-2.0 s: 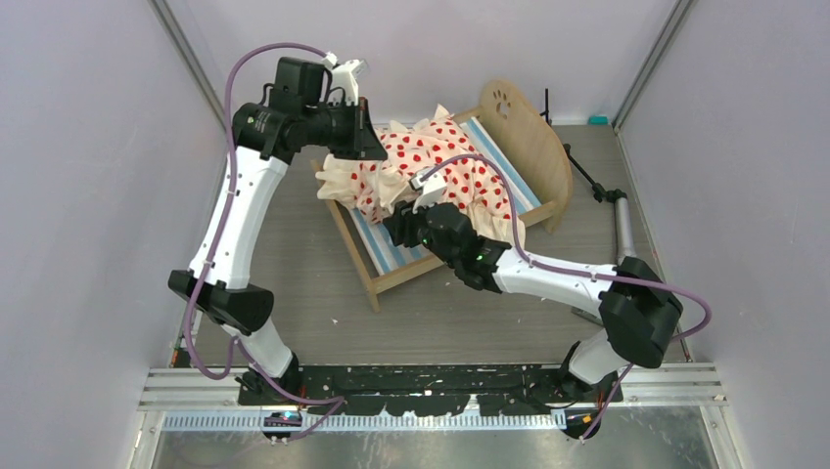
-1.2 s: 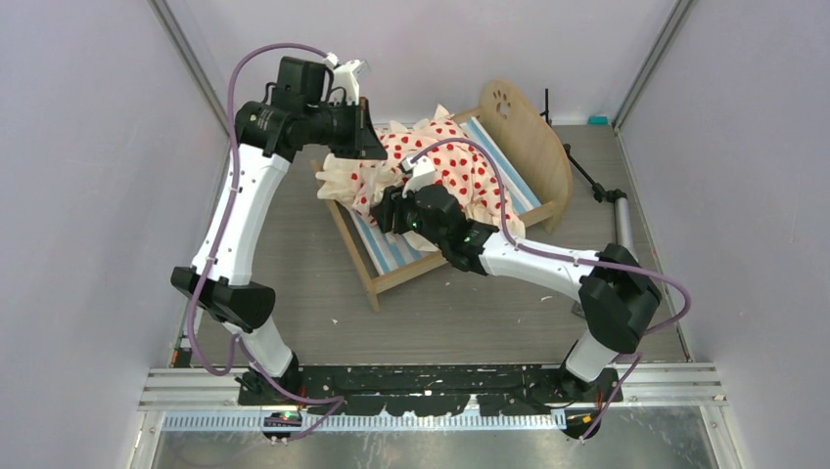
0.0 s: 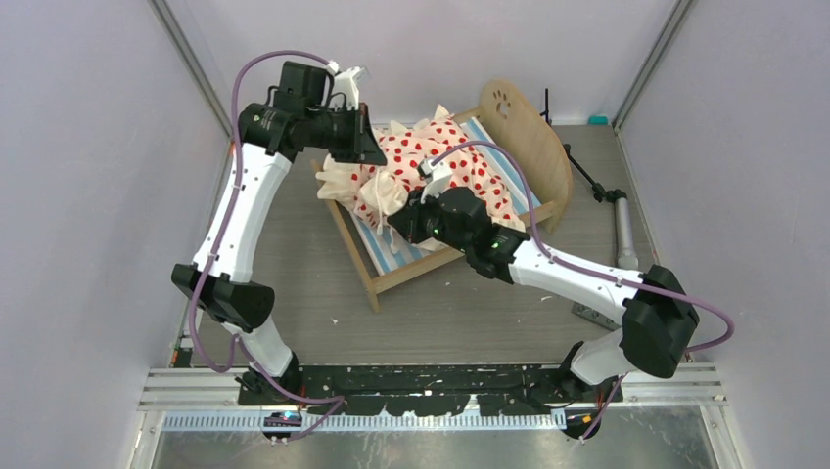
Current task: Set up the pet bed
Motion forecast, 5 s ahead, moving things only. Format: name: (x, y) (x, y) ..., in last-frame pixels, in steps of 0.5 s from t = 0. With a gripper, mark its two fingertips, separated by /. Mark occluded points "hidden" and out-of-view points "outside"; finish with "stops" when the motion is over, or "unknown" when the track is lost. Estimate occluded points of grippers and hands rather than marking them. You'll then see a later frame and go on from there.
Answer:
robot's left gripper: (385, 161)/(386, 161) (386, 176)/(386, 176) (386, 175)/(386, 175) (386, 177)/(386, 177) (386, 181)/(386, 181) (385, 182)/(386, 182) (385, 183)/(386, 183) (384, 192)/(385, 192) (382, 190)/(382, 190) (380, 185)/(381, 185) (375, 185)/(376, 185)
robot's right gripper: (390, 218)/(392, 218) (394, 233)/(395, 232) (396, 239)/(398, 238) (398, 238)/(399, 237) (401, 241)/(402, 241) (412, 240)/(414, 240) (425, 237)/(426, 236) (417, 243)/(418, 242) (404, 248)/(405, 248) (402, 254)/(402, 253) (409, 252)/(410, 251)

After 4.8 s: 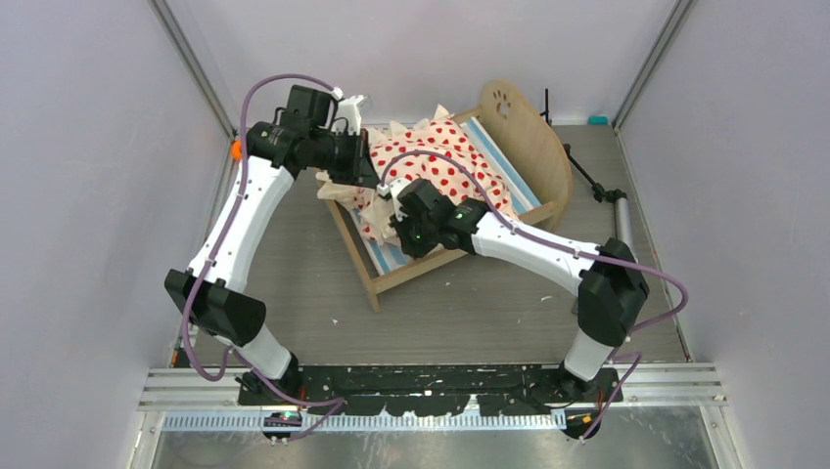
robot's left gripper: (380, 185)/(381, 185) (373, 188)/(374, 188) (372, 187)/(373, 187) (370, 193)/(371, 193) (368, 193)/(369, 193) (367, 190)/(369, 190) (366, 189)/(367, 189) (364, 189)/(365, 189) (381, 195)/(382, 195) (426, 215)/(427, 215) (433, 197)/(434, 197)
robot's right gripper: (406, 250)/(407, 249) (412, 255)/(414, 253) (414, 258)/(415, 257) (410, 262)/(411, 262) (417, 259)/(418, 258) (425, 249)/(426, 249) (411, 241)/(412, 240) (397, 233)/(397, 232) (426, 241)/(427, 241) (433, 234)/(434, 234) (434, 233)/(435, 233)

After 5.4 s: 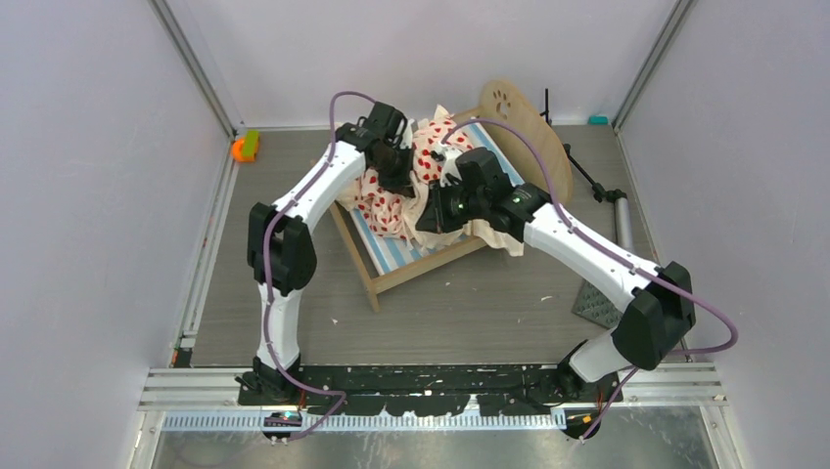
robot's left gripper: (413, 195)/(414, 195) (399, 194)/(400, 194) (394, 198)/(395, 198) (394, 198)/(394, 198) (394, 198)/(394, 198) (392, 197)/(393, 197) stops
robot's right gripper: (418, 228)/(419, 227) (402, 234)/(403, 234) (423, 252)/(424, 251) (428, 241)/(429, 241) (438, 231)/(439, 231) (425, 232)/(426, 232) (426, 246)/(427, 245) (439, 239)/(440, 238) (414, 227)/(416, 226) (398, 232)/(399, 232) (402, 244)/(403, 243)

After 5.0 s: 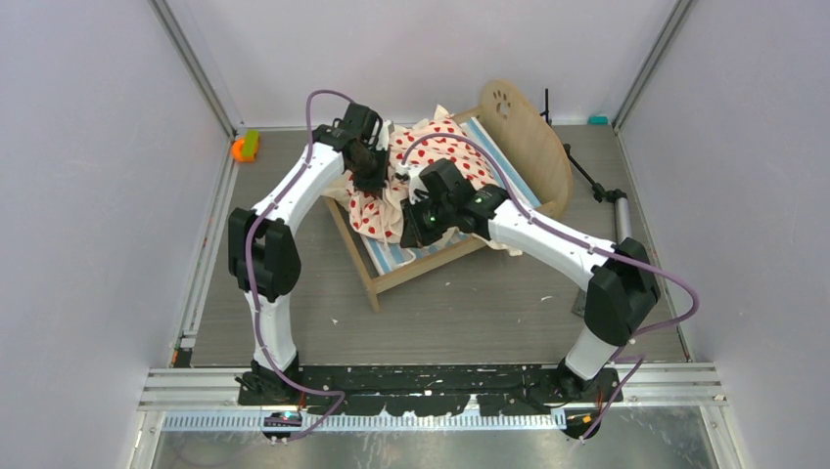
robot's right gripper: (404, 244)/(404, 244) (410, 244)/(410, 243) (407, 239)/(408, 239) (411, 247)/(412, 246) (421, 246)/(422, 246) (424, 246)/(433, 239) (423, 231)/(426, 230) (417, 255)/(417, 255) (416, 257)/(416, 257) (421, 260)/(421, 260) (421, 264)/(421, 264)

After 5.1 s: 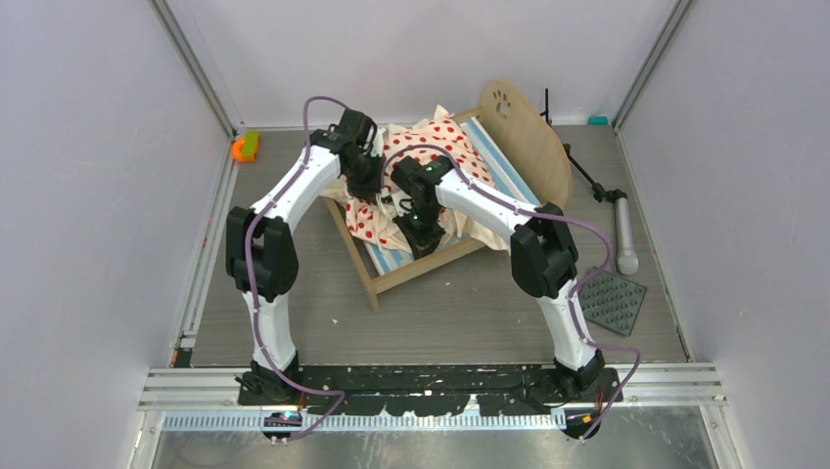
robot's left gripper: (381, 203)/(382, 203) (382, 202)/(383, 202) (383, 201)/(384, 201) (390, 195)/(391, 195) (393, 213)/(394, 213) (406, 238)/(407, 238) (421, 250)/(421, 250) (382, 263)/(402, 264) (399, 236)/(418, 244) (428, 257)/(431, 259) (395, 237)/(398, 237)
robot's right gripper: (420, 265)/(420, 265) (421, 264)/(423, 263) (421, 249)/(429, 245) (456, 237)/(468, 234) (465, 249)/(477, 247) (457, 252)/(469, 251) (449, 254)/(460, 252) (454, 252)/(466, 250) (462, 252)/(474, 251) (478, 250)/(487, 250) (473, 255)/(485, 255)

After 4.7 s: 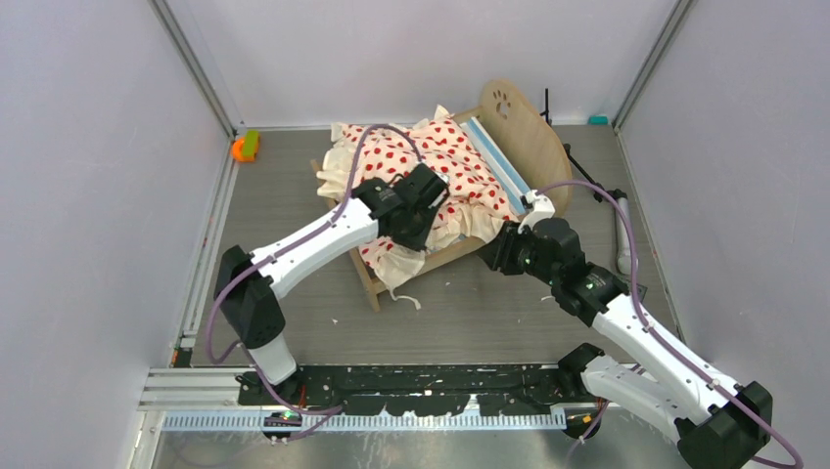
robot's left gripper: (415, 246)/(419, 247) (391, 237)/(394, 237) (379, 232)/(381, 232) stops
robot's right gripper: (479, 251)/(488, 251) (462, 255)/(475, 253) (428, 231)/(440, 225) (407, 253)/(416, 247) (402, 250)/(407, 246) (431, 213)/(436, 210) (397, 236)/(399, 235) (406, 248)/(411, 244) (410, 248)/(418, 241) (406, 241)/(415, 232) (408, 252)/(417, 244)

